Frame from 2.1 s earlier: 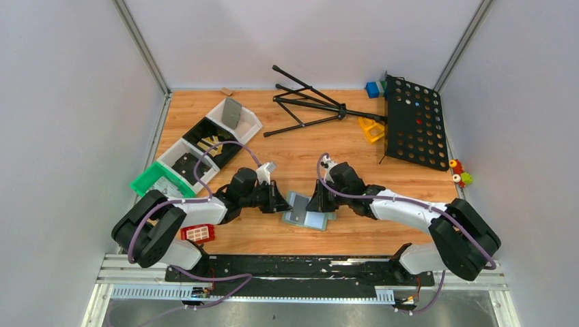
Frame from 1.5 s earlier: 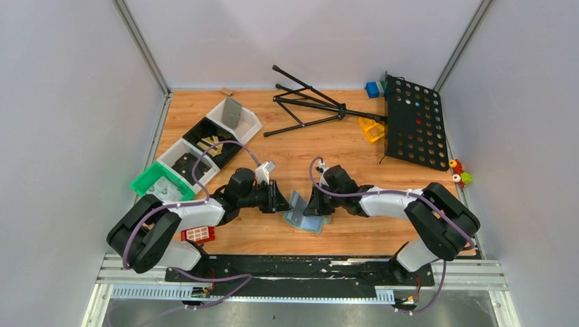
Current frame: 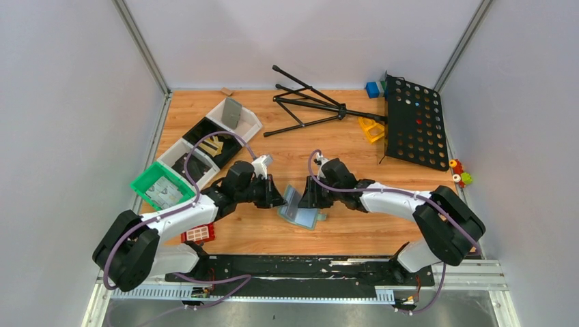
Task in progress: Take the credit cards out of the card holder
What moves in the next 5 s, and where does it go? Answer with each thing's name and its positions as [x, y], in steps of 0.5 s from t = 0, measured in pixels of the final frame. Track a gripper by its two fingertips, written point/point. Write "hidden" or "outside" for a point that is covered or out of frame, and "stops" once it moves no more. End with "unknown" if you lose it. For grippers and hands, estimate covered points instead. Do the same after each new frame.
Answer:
light green card holder: [299, 209] [295, 209] [293, 211] [290, 210] [289, 210] [289, 210] [290, 210] [294, 207] [297, 199] [301, 194] [303, 190]
silver credit card: hidden hidden hidden [280, 205] [278, 206] [278, 206] [280, 207] [284, 203] [288, 197] [293, 193] [295, 188]
black credit card: [292, 205] [287, 207] [286, 208] [289, 210] [292, 213] [294, 212] [297, 212] [301, 209] [307, 202] [312, 196] [315, 191]
robot's left gripper: [287, 203]/[287, 203] [281, 204]/[281, 204] [281, 207]/[281, 207] [278, 204]/[278, 204] [275, 205]/[275, 205] [274, 206]/[277, 205] [276, 210]/[285, 210] [283, 210]/[283, 210] [289, 201]/[289, 201] [293, 196]/[293, 196] [294, 192]/[294, 192]
robot's right gripper: [299, 206]/[306, 206] [297, 209]/[308, 208] [289, 207]/[300, 207] [293, 210]/[303, 211] [305, 205]/[316, 205] [298, 201]/[304, 201] [298, 212]/[301, 212] [301, 206]/[307, 205] [301, 200]/[308, 200] [300, 193]/[304, 195] [302, 189]/[302, 189]

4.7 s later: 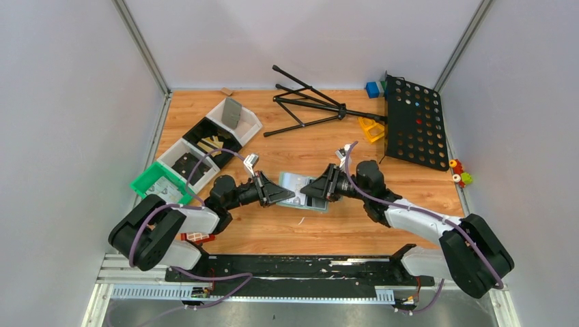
light green card holder: [302, 191] [303, 189] [304, 191] [303, 191] [302, 188] [301, 186] [296, 188] [280, 195] [274, 206] stops
silver credit card: [295, 191] [295, 188] [297, 190] [299, 189] [302, 187] [303, 186] [307, 187] [315, 188] [308, 190] [298, 187] [288, 184]
black credit card: [314, 193] [316, 190] [317, 194] [316, 194] [315, 190] [315, 190] [308, 191] [290, 197] [282, 207] stops
robot's left gripper: [294, 194]/[294, 194] [294, 191]/[293, 190] [294, 193]/[294, 192] [292, 192]/[293, 192] [292, 189]/[292, 189] [293, 188]/[293, 188] [284, 183]/[284, 183] [272, 201]/[273, 200] [249, 197]/[264, 194] [265, 187]/[275, 187] [276, 185]/[279, 184]
robot's right gripper: [301, 191]/[302, 192] [302, 188]/[302, 188] [307, 192]/[307, 192] [310, 194]/[310, 194] [308, 189]/[310, 190] [307, 187]/[308, 188] [314, 189]/[314, 189] [318, 186]/[318, 186] [310, 192]/[310, 192] [295, 189]/[295, 189] [289, 184]/[289, 184]

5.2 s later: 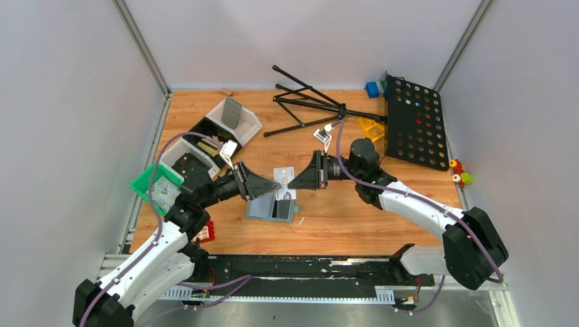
silver credit card: [285, 183] [279, 184] hidden hidden [171, 192] [169, 191] hidden hidden [169, 191] stops
robot's left gripper: [277, 184]/[279, 183] [276, 183]/[276, 183] [206, 166]/[206, 166] [151, 186]/[151, 186] [161, 187]/[161, 187] [157, 190]/[169, 180] [196, 180]/[215, 170] [236, 207]/[254, 204] [241, 209]/[258, 206] [251, 211]/[265, 209] [248, 211]/[264, 209]
robot's right gripper: [288, 185]/[288, 185] [285, 187]/[288, 186] [292, 188]/[300, 186] [299, 192]/[308, 190] [303, 193]/[313, 191] [304, 193]/[315, 191] [306, 193]/[321, 192] [294, 209]/[309, 207] [296, 206]/[297, 206] [298, 200]/[299, 200] [294, 198]/[295, 198]

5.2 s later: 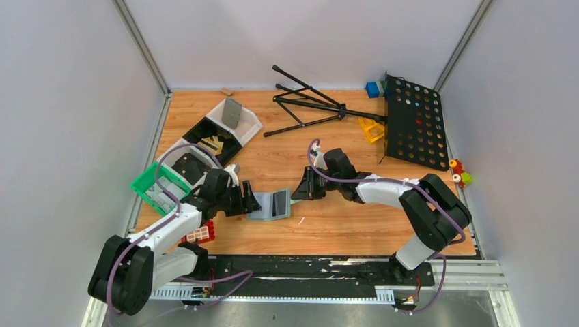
light green card holder: [270, 204] [272, 205] [274, 205] [275, 205] [277, 204] [279, 204] [281, 204] [282, 204] [282, 203] [281, 198] [280, 196]
black credit card: [280, 203] [283, 204] [285, 204] [285, 204] [287, 202] [289, 203] [291, 203] [291, 202] [291, 200] [290, 196] [288, 194]
robot's left gripper: [246, 211]/[261, 207] [250, 209]/[257, 207] [250, 209]/[256, 207] [250, 209]/[256, 207] [254, 208]/[260, 207] [256, 208]/[261, 207] [258, 208]/[263, 207] [259, 209]/[265, 209] [256, 208]/[264, 207] [275, 206]/[279, 205] [279, 204]/[282, 203]

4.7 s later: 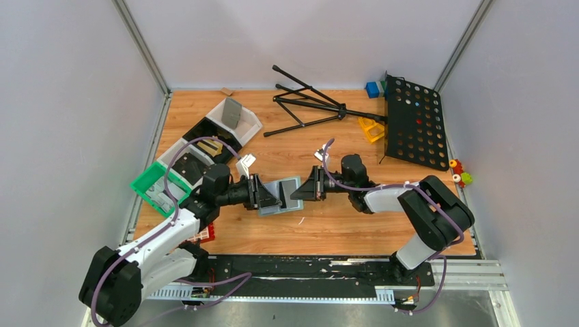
light green card holder: [280, 196] [280, 196] [281, 195] [288, 193] [298, 194] [303, 194] [305, 194] [305, 194] [305, 194] [304, 190] [303, 181]
black credit card: [289, 194] [288, 194] [287, 194] [284, 194] [259, 181] hidden [195, 166] [194, 167] hidden hidden [194, 168]
robot's left gripper: [278, 203]/[282, 202] [281, 203]/[284, 203] [283, 204]/[283, 204] [279, 203]/[279, 203] [258, 193]/[258, 193] [217, 169]/[217, 169] [200, 162]/[200, 162] [196, 161]/[197, 160] [185, 163]/[194, 154] [252, 182]/[268, 178] [268, 187]/[278, 183]
robot's right gripper: [291, 196]/[291, 197] [290, 196]/[290, 196] [291, 196]/[291, 196] [299, 195]/[299, 195] [307, 192]/[307, 192] [313, 194]/[314, 194] [314, 195]/[315, 195] [314, 195]/[315, 195] [315, 195]/[315, 196] [312, 191]/[312, 191] [313, 182]/[314, 182]

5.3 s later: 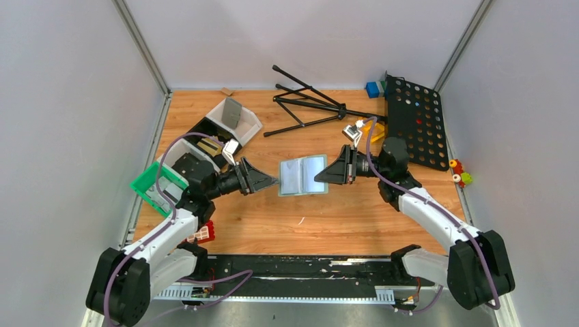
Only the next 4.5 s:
light green card holder: [303, 175] [302, 178] [301, 180] [300, 182] [298, 191] [291, 203] [288, 208] [289, 209] [291, 209] [294, 210]
robot's left gripper: [272, 182]/[278, 179] [282, 184]/[284, 181] [285, 181]/[284, 180] [285, 184]/[285, 182] [286, 191]/[287, 190] [275, 207]/[277, 207] [276, 207]/[278, 206] [278, 205]/[281, 204] stops
robot's right gripper: [315, 177]/[315, 177] [314, 179]/[314, 180] [314, 182]/[315, 182] [314, 186]/[314, 186] [309, 192]/[310, 193] [304, 205]/[321, 204] [295, 208]/[299, 208] [292, 210]/[292, 210] stops

